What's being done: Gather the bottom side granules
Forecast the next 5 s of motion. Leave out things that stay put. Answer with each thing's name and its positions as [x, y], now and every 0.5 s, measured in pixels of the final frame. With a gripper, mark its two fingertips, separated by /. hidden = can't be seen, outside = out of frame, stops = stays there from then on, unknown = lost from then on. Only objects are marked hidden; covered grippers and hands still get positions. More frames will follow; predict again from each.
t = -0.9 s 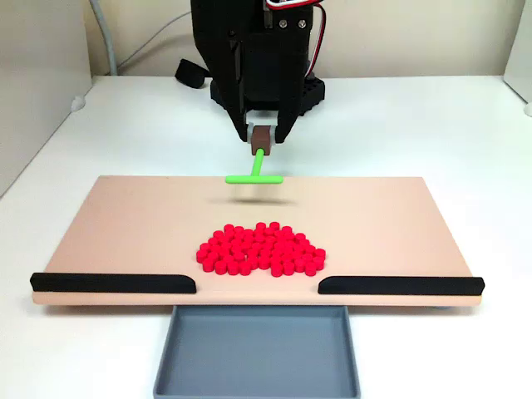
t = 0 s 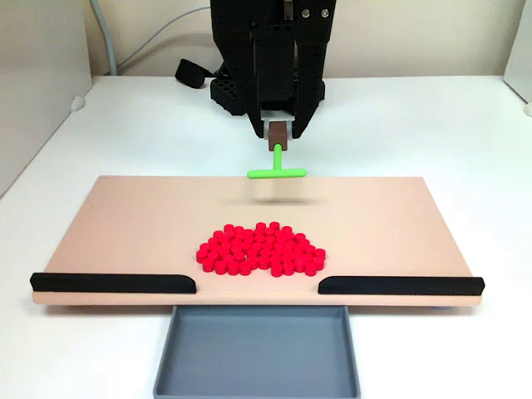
green T-shaped scraper with brown handle: [277, 151] [277, 151] [274, 147] [264, 147] [266, 159] [267, 171] [268, 182] [269, 185] [269, 189] stops
black gripper: [262, 137]/[294, 137] [261, 137]/[293, 137] [254, 134]/[288, 133] [247, 134]/[279, 133] [250, 145]/[282, 145] [252, 157]/[284, 157] [255, 167]/[286, 168] [256, 170]/[287, 171] [255, 173]/[287, 175] [253, 176]/[284, 177] [253, 176]/[283, 178]

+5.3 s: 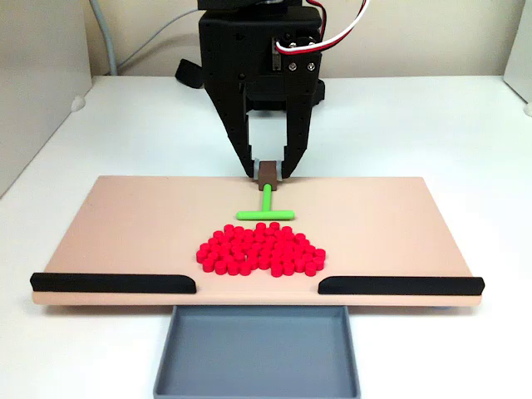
green T-shaped scraper with brown handle: [267, 192] [266, 195] [265, 200] [265, 204] [265, 208] [265, 198] [272, 159] [281, 124] [280, 124] [276, 127] [274, 128]
black gripper: [253, 176]/[283, 178] [252, 180]/[283, 181] [252, 185]/[283, 186] [251, 189]/[283, 190] [250, 192]/[283, 194] [251, 183]/[284, 185] [258, 146]/[291, 148] [266, 113]/[300, 115] [264, 113]/[298, 114] [260, 116]/[294, 116] [258, 116]/[292, 116]

